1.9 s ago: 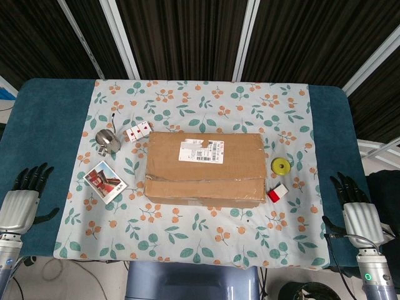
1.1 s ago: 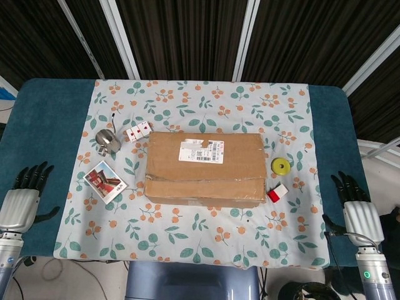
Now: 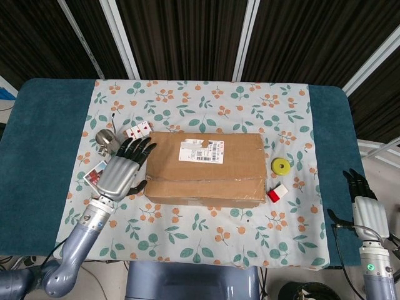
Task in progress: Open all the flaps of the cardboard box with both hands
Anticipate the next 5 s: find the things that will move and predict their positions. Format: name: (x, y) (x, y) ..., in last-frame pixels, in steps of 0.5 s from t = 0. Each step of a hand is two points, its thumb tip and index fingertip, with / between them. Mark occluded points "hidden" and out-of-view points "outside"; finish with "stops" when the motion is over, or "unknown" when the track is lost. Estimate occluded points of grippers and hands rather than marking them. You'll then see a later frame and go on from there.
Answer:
brown cardboard box: (206, 169) (206, 169) (206, 166) (206, 149) (205, 164) (205, 169) stops
left robot hand: (146, 182)/(156, 144) (166, 175)/(182, 137) (168, 136)/(182, 103) (171, 105)/(184, 71) (163, 111)/(173, 73) (112, 153)/(114, 113) (71, 188)/(67, 148) (67, 195)/(60, 156) stops
right robot hand: (328, 209)/(343, 171) (328, 209)/(344, 171) (329, 209)/(345, 171) (329, 209)/(347, 172) (331, 209)/(348, 172) (323, 197)/(337, 158) (299, 175)/(300, 139) (255, 155)/(241, 133) (239, 156)/(227, 136) (238, 157)/(227, 138) (238, 158)/(227, 140)

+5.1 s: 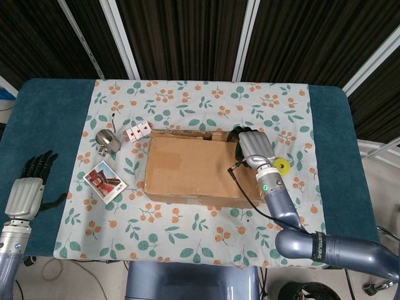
brown cardboard box: (205, 169) (205, 168) (205, 168) (205, 168) (204, 168) (204, 168) (205, 168) (204, 170) (204, 169) (204, 179) (204, 180)
right robot hand: (238, 158)/(227, 141) (239, 159)/(229, 141) (239, 159)/(229, 141) (239, 158)/(230, 141) (238, 157)/(231, 143) (233, 156)/(225, 141) (221, 155)/(210, 142) (210, 163)/(197, 152) (199, 184)/(183, 176) (202, 193)/(186, 184) (236, 169)/(231, 136)

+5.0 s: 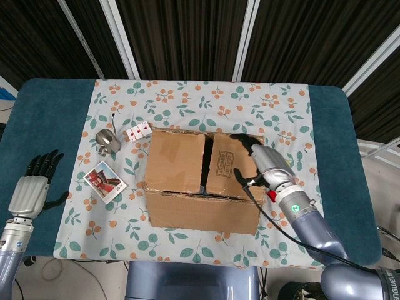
brown cardboard box: (204, 180) (204, 180) (204, 180) (204, 180) (203, 180) (200, 180) (200, 179) (199, 178) (194, 175) (188, 174) (181, 174)
left robot hand: (68, 193)/(63, 154) (91, 181)/(96, 142) (150, 166)/(174, 145) (194, 174)/(216, 163) (204, 180)/(221, 174) (200, 179)/(213, 175) (192, 175)/(209, 167) (178, 172)/(197, 161) (153, 170)/(172, 156) (123, 170)/(141, 155) (90, 176)/(106, 156)
right robot hand: (236, 169)/(231, 136) (334, 181)/(349, 139) (341, 191)/(361, 154) (342, 190)/(362, 155) (343, 190)/(363, 155) (343, 189)/(363, 156) (342, 189)/(362, 156) (341, 189)/(360, 156) stops

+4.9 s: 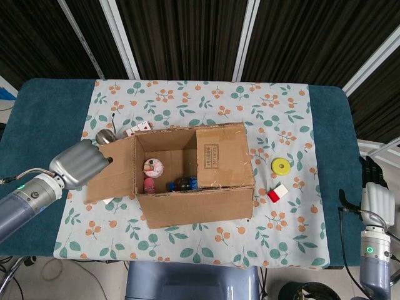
brown cardboard box: (179, 174) (189, 175) (191, 175) (191, 175) (191, 175) (191, 175) (191, 175) (192, 175) (193, 175) (196, 171) (206, 163)
Pepsi bottle: (194, 184) (194, 184) (194, 184) (194, 184) (194, 184) (194, 184) (194, 184) (195, 184) (195, 184) (199, 180) (209, 174)
round pink toy cake: (153, 168) (153, 168) (153, 168) (153, 168) (153, 168) (153, 168) (153, 168) (155, 167) (156, 167) (159, 163) (170, 154)
small pink bottle: (149, 187) (149, 187) (149, 187) (149, 187) (149, 187) (149, 187) (150, 187) (151, 186) (152, 186) (156, 182) (166, 173)
left robot hand: (95, 176)/(112, 160) (69, 175)/(83, 140) (47, 186)/(42, 149) (40, 187)/(28, 150) (40, 187)/(28, 150) (42, 188)/(29, 151) (43, 189)/(30, 151) (44, 190)/(32, 152) stops
right robot hand: (341, 190)/(359, 157) (335, 185)/(350, 151) (295, 167)/(290, 133) (224, 161)/(211, 138) (182, 174)/(167, 164) (185, 175)/(175, 167) (191, 173)/(183, 164) (196, 171)/(190, 160) (199, 169)/(193, 158) (205, 161)/(198, 149) (217, 150)/(211, 138)

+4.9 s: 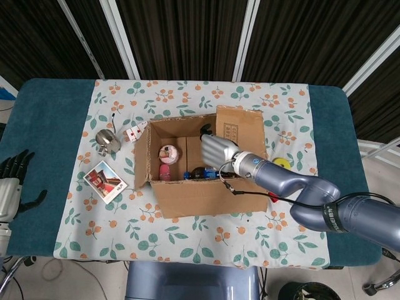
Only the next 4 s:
brown cardboard box: (204, 163) (212, 163) (214, 161) (215, 160) (216, 160) (217, 159) (221, 158) (228, 158) (222, 161)
Pepsi bottle: (208, 174) (214, 174) (215, 165) (216, 159) stops
round pink toy cake: (169, 154) (176, 152) stops
small pink bottle: (164, 173) (171, 170) stops
left robot hand: (46, 191)/(34, 153) (46, 191)/(35, 153) (46, 192)/(35, 154) (46, 192)/(35, 154) (47, 192)/(36, 154) (48, 193)/(37, 154) (49, 193)/(37, 155) (49, 193)/(39, 156) (50, 199)/(42, 159)
right robot hand: (214, 151)/(208, 139) (227, 148)/(222, 136) (235, 143)/(230, 131) (245, 137)/(240, 124) (260, 129)/(255, 116) (277, 125)/(273, 112) (295, 122)/(290, 109) (316, 131)/(308, 125) (326, 148)/(313, 128)

